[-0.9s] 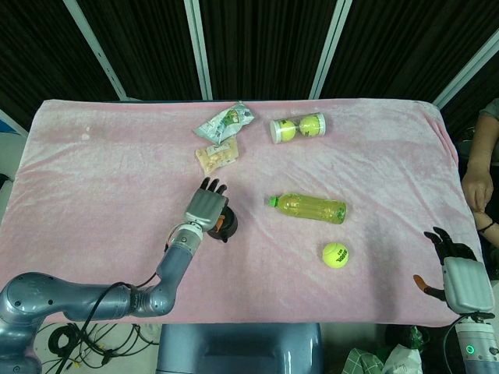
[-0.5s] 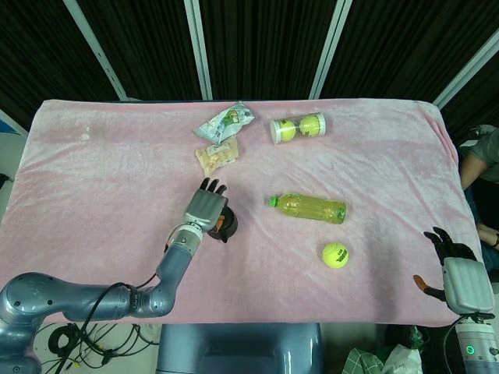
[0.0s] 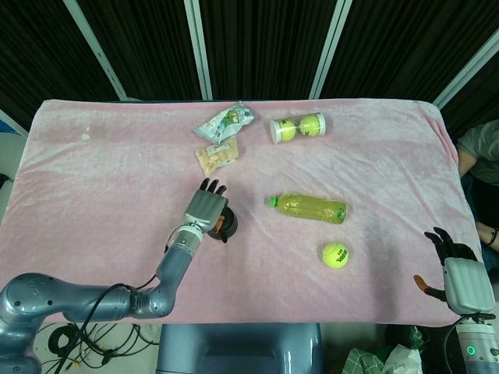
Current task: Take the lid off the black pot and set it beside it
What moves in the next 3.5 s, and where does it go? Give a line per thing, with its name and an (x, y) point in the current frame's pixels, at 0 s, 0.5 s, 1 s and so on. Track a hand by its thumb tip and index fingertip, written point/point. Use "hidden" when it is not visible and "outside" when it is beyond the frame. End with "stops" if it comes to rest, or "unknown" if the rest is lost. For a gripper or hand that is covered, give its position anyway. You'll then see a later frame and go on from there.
small round black pot lid: (221, 216) (221, 216) (220, 213) (208, 203) (177, 207) (179, 217) stops
left robot hand: (222, 217)/(224, 210) (223, 217)/(224, 209) (223, 213)/(224, 206) (208, 202)/(210, 194) (179, 205)/(180, 197) (180, 215)/(181, 209) (186, 225)/(197, 178) (112, 248)/(114, 192)

